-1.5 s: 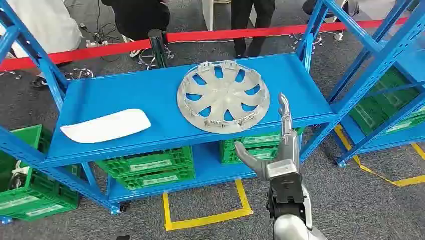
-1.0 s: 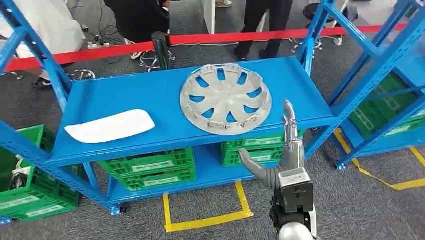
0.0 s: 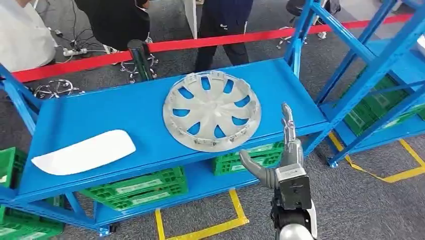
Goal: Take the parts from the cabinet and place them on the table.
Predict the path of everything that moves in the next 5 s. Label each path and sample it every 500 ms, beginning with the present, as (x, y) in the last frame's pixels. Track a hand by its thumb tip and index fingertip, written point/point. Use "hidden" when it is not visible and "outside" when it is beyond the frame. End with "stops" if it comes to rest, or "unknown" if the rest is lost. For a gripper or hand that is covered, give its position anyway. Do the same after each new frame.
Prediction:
right robot hand: (242, 152)/(285, 104) (240, 147)/(269, 100) (238, 142)/(254, 96) (241, 143)/(253, 105) (245, 146)/(256, 115) (248, 145)/(256, 115) (239, 131)/(250, 95) (235, 137)/(244, 98) (230, 142)/(238, 101) (241, 149)/(251, 112) (263, 156)/(276, 129)

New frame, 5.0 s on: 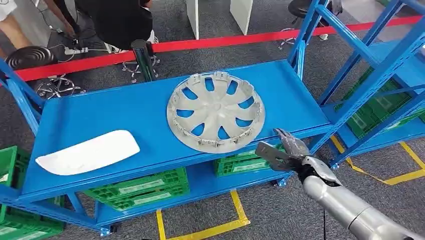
silver plastic hubcap: (216, 113) (215, 113) (214, 113) (214, 113) (215, 113) (213, 115) (207, 122) (209, 126) (216, 128) (214, 128) (218, 130)
right robot hand: (263, 156)/(276, 129) (252, 150)/(261, 119) (241, 144)/(247, 109) (230, 138)/(232, 99) (227, 138)/(226, 99) (224, 139)/(222, 101) (223, 143)/(221, 106) (223, 147)/(221, 112) (214, 157)/(208, 126) (201, 167)/(193, 141) (209, 166)/(203, 141)

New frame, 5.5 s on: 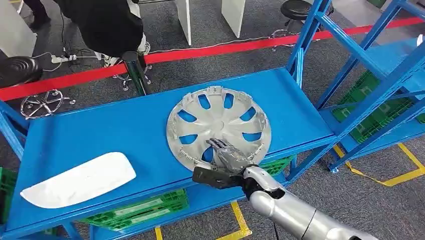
silver plastic hubcap: (219, 131) (224, 130) (236, 132) (261, 136) (297, 100) (363, 49) (416, 61) (402, 66) (392, 65) (381, 64) (367, 60)
right robot hand: (214, 166)/(207, 141) (230, 160)/(228, 132) (248, 165)/(245, 147) (262, 168)/(259, 155) (300, 142)/(307, 128) (369, 119)/(386, 102) (416, 154)/(424, 134) (413, 158)/(424, 136) (411, 154)/(424, 133) (409, 150)/(424, 130) (400, 143)/(421, 124)

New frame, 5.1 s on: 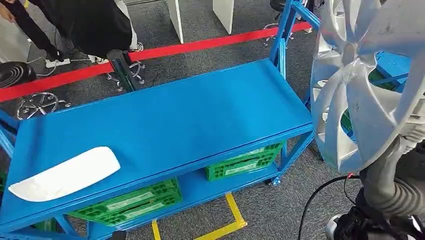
silver plastic hubcap: (364, 60) (369, 52) (367, 38) (376, 23) (377, 8) (371, 15) (360, 17) (348, 28) (344, 29) (332, 30) (319, 32)
right robot hand: (397, 141)/(420, 122) (413, 136)/(424, 116) (408, 116)/(424, 98) (417, 111)/(424, 91) (414, 105)/(424, 85) (417, 106)/(424, 86) (405, 103)/(424, 85) (394, 111)/(417, 94) (382, 110)/(409, 92) (360, 109)/(388, 93) (328, 110)/(352, 99)

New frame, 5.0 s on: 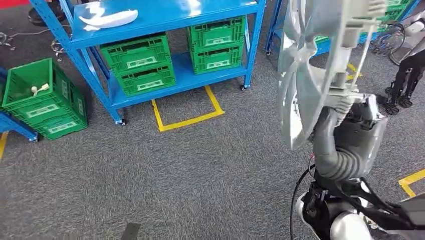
silver plastic hubcap: (319, 32) (305, 40) (285, 45) (262, 46) (250, 44) (247, 40) (244, 36) (248, 36) (244, 38) (246, 42) (245, 43)
right robot hand: (328, 110)/(352, 99) (318, 120)/(340, 107) (304, 122)/(326, 107) (293, 125)/(316, 107) (292, 125)/(314, 105) (294, 123)/(316, 100) (296, 120)/(318, 95) (308, 120)/(333, 93) (306, 120)/(333, 91) (312, 123)/(339, 94) (309, 123)/(336, 94)

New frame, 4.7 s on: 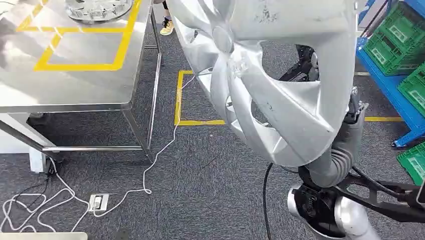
silver plastic hubcap: (251, 44) (240, 43) (238, 45) (236, 47) (232, 53) (228, 60) (229, 62) (232, 62) (233, 62) (226, 69) (194, 90)
right robot hand: (319, 125)/(347, 96) (302, 123)/(329, 93) (301, 124)/(327, 94) (300, 124)/(325, 95) (297, 129)/(320, 100) (293, 135)/(313, 107) (297, 137)/(318, 109) (299, 138)/(320, 110) (283, 136)/(302, 110) (240, 132)/(251, 111) (191, 132)/(191, 113)

